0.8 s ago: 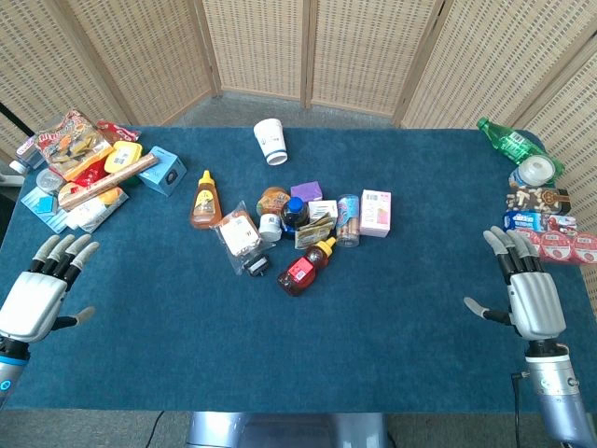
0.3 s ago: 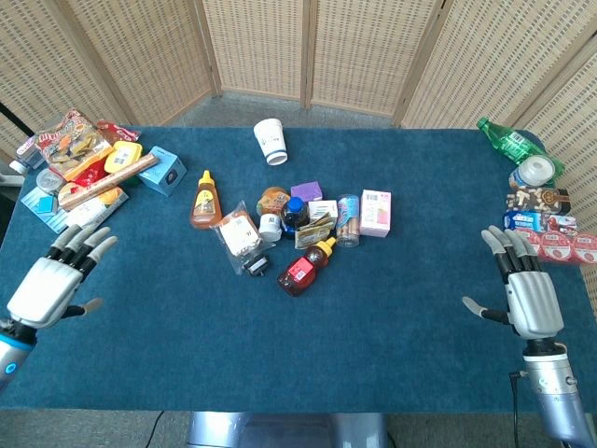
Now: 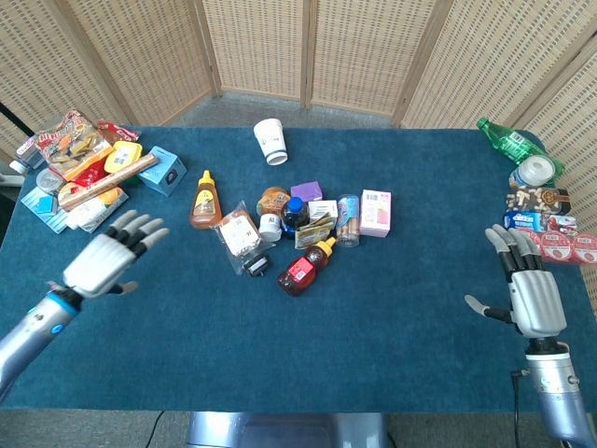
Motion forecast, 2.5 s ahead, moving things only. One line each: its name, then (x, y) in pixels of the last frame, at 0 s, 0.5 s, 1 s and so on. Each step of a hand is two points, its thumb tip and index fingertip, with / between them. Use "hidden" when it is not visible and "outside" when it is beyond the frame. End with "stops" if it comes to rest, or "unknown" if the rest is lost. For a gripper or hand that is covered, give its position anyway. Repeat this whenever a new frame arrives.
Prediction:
clear plastic snack bag: (240, 237) (240, 237) (240, 237) (240, 237) (240, 245) (226, 241)
small white bottle: (270, 228) (270, 228) (270, 228) (270, 228) (268, 228) (254, 230)
left robot hand: (137, 285)/(168, 231) (196, 269)/(230, 221) (224, 265)/(262, 221) (227, 262)/(265, 219) (230, 261)/(258, 230) (215, 258)/(239, 227)

